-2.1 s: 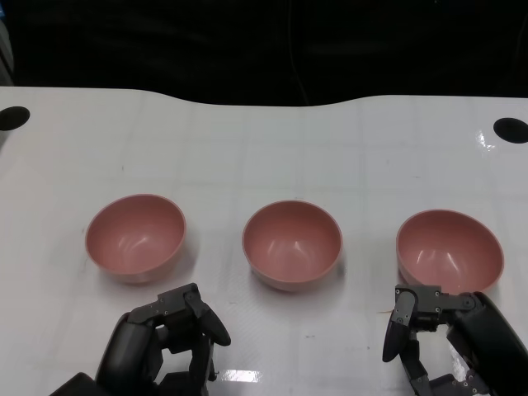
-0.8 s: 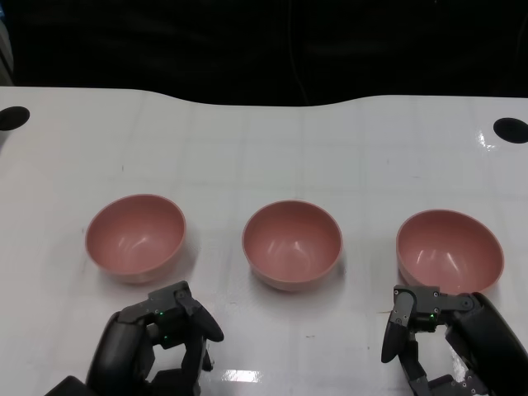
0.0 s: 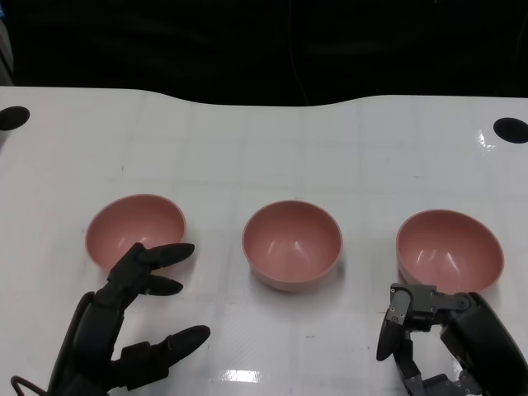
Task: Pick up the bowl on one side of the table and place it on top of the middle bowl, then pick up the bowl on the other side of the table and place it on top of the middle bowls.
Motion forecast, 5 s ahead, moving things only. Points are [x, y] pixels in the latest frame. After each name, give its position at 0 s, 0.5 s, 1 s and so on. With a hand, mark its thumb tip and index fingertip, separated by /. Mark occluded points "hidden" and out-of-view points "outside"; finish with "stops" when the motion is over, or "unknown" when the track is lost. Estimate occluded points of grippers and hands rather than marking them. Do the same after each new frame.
pink bowl: [136, 238] [136, 238] [136, 238] [136, 238] [136, 238] [131, 233] [137, 199] [186, 178] [257, 179] [283, 197] [289, 217]
left robot hand: [208, 331]/[193, 247] [191, 295]/[176, 201] [161, 288]/[168, 213] [150, 286]/[153, 227] [149, 293]/[152, 243] [149, 283]/[157, 240] [160, 247]/[170, 208] [204, 232]/[212, 193] [263, 235]/[271, 197] [279, 252]/[296, 217] [280, 270]/[309, 233]

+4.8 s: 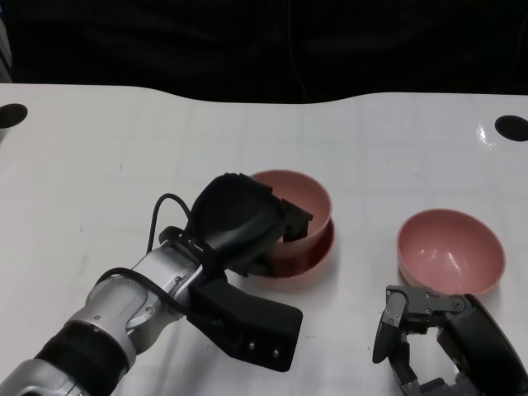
pink bowl: [283, 215] [298, 222] [293, 234] [292, 240] stops
left robot hand: [276, 266]/[298, 236] [287, 276]/[325, 229] [295, 291]/[329, 220] [291, 303]/[326, 224] [279, 297]/[312, 199] [261, 293]/[286, 203] [215, 302]/[244, 254] [173, 314]/[207, 307] [174, 323]/[200, 336] [174, 332]/[194, 365] [175, 334]/[195, 368]
right robot hand: [398, 339]/[375, 361] [398, 339]/[375, 361] [398, 339]/[376, 361] [397, 338]/[375, 361] [396, 330]/[373, 349] [399, 320]/[375, 337] [397, 321]/[372, 337] [395, 324]/[370, 339] [400, 322]/[375, 328] [405, 319]/[379, 318] [392, 316]/[385, 249]

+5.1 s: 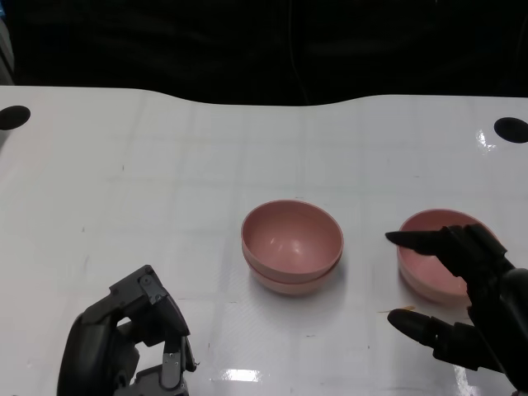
pink bowl: [450, 257] [450, 257] [450, 257] [451, 254] [452, 242] [445, 211] [397, 187] [342, 181] [318, 187] [300, 217] [288, 230]
left robot hand: [176, 335]/[195, 369] [178, 335]/[195, 369] [181, 334]/[198, 367] [185, 333]/[202, 366] [190, 332]/[206, 366] [190, 332]/[208, 367] [191, 332]/[208, 368] [190, 332]/[206, 370] [192, 337]/[209, 375] [189, 335]/[205, 372] [189, 335]/[205, 372]
right robot hand: [389, 315]/[386, 235] [403, 316]/[404, 220] [421, 322]/[414, 229] [432, 315]/[417, 244] [434, 295]/[419, 251] [418, 266]/[417, 235] [377, 245]/[381, 217] [335, 242]/[334, 213] [316, 249]/[309, 225] [304, 276]/[293, 255] [289, 285]/[264, 239]

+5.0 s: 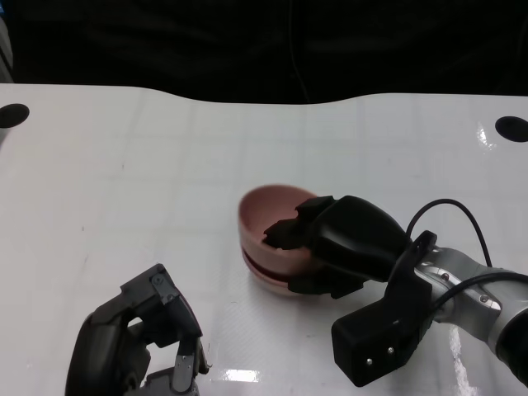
left robot hand: [189, 335]/[205, 372] [188, 335]/[205, 372] [187, 334]/[204, 370] [191, 332]/[207, 369] [189, 332]/[206, 368] [187, 332]/[205, 368] [188, 332]/[205, 368] [187, 332]/[203, 368] [184, 332]/[200, 368] [181, 338]/[198, 373] [180, 345]/[198, 380]
right robot hand: [289, 285]/[264, 239] [295, 283]/[252, 226] [310, 290]/[270, 221] [313, 312]/[273, 237] [311, 320]/[271, 245] [310, 328]/[270, 252] [317, 307]/[287, 222] [346, 325]/[321, 258] [372, 337]/[350, 295] [396, 336]/[372, 328] [416, 331]/[389, 345]

